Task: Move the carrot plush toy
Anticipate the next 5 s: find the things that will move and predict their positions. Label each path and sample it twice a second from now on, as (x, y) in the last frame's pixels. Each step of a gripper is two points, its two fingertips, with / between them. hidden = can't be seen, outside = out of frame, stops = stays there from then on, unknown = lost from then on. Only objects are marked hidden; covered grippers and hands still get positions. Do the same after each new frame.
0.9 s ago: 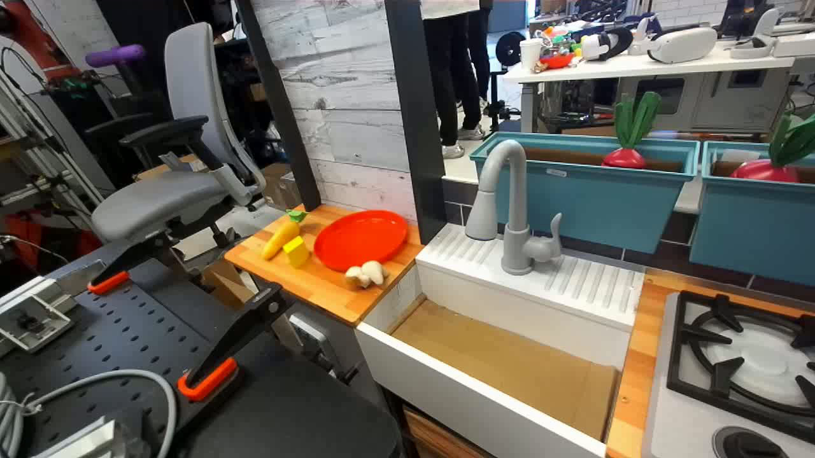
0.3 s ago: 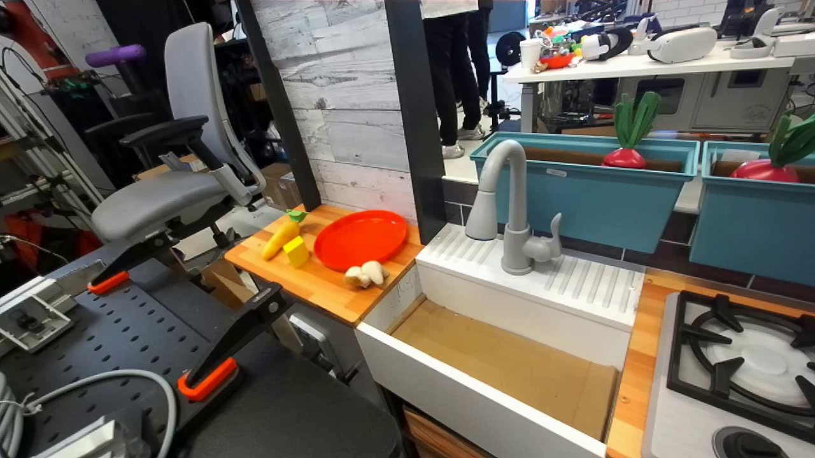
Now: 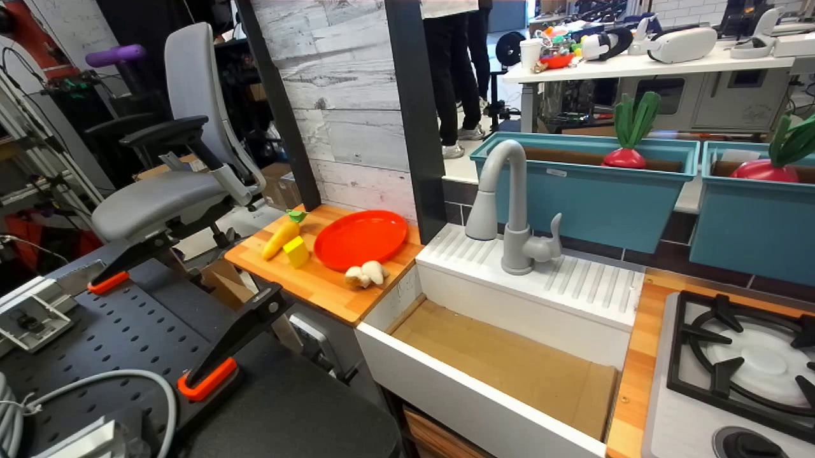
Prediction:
carrot plush toy: (284, 234) (284, 234) (284, 234) (284, 234) (284, 234) (284, 234) (284, 234) (285, 233) (283, 234) (289, 230) (301, 222)
robot gripper: outside (140, 95)/(196, 64) (173, 126)/(222, 115) (215, 177)/(257, 178) (242, 210)/(279, 214) (254, 218)/(286, 224) (262, 223)/(287, 227) (271, 226)/(288, 230) (276, 228)/(289, 233) (285, 225)/(294, 231) (297, 218)/(306, 224)

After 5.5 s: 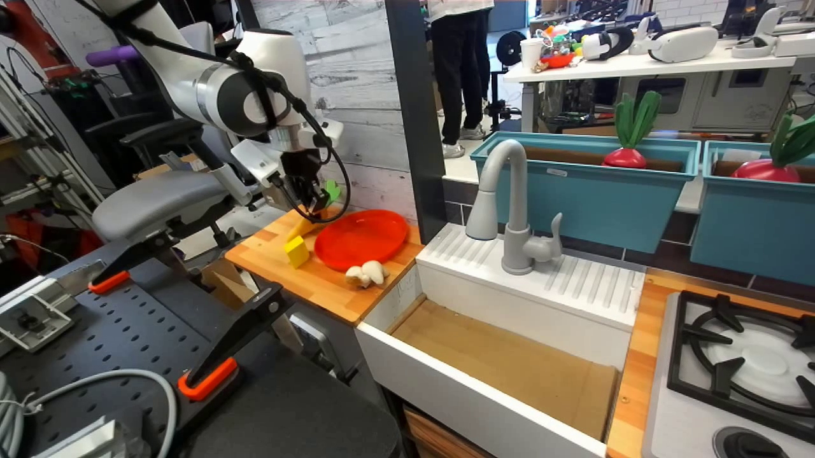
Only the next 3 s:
robot gripper: (311, 210)/(318, 216) (318, 206)/(326, 214) (320, 205)/(327, 211) (321, 207)/(329, 213) (314, 210)/(330, 219) (305, 206)/(325, 217) (279, 192)/(309, 207)

